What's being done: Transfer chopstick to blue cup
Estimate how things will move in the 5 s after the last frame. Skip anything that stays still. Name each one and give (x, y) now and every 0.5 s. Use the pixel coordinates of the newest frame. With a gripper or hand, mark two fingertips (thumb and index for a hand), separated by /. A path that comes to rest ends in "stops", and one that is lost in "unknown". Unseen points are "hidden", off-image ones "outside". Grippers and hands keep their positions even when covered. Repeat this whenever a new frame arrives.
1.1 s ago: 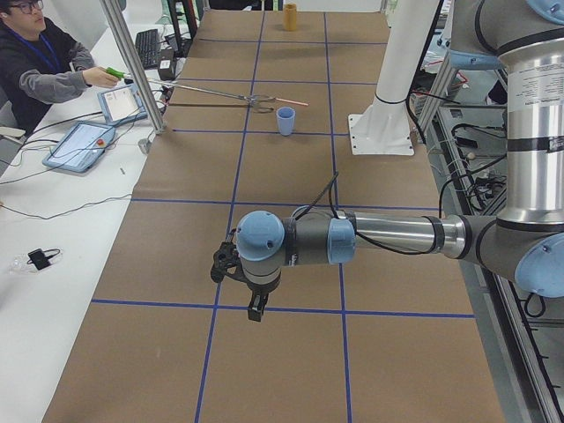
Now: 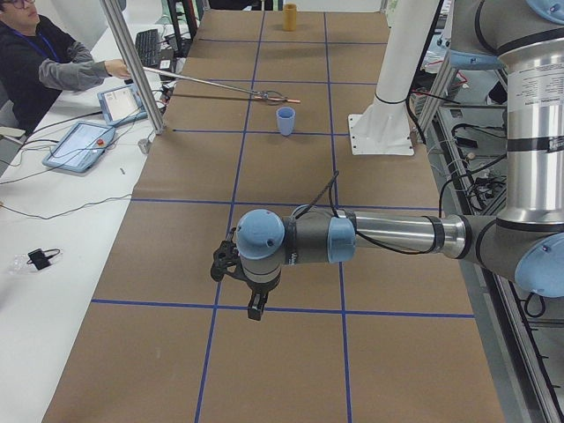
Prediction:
pink chopstick: (284, 100) (262, 96) (240, 92) (236, 80) (238, 66) (244, 62) (256, 50) (273, 26) (290, 4) stops
green-handled reacher tool: (204, 82) (183, 86) (161, 91) (159, 86) (163, 79) (168, 74) (181, 63) (202, 43) (222, 24) (225, 22) (215, 26)
robot gripper: (255, 319)/(258, 310) (255, 319)/(258, 310) (255, 319)/(258, 310) (262, 326)/(265, 317) (271, 335)/(275, 327) (278, 337)/(281, 328) stops
hand in image (person's right) on the left: (125, 65)/(129, 72) (107, 76)/(111, 83) (88, 88)/(93, 95) (88, 89)/(92, 95) (91, 87)/(96, 94) (97, 84)/(101, 90) (112, 74)/(117, 80) (138, 59)/(145, 64) (163, 43)/(172, 48) (168, 39)/(174, 43) (153, 42)/(159, 46)

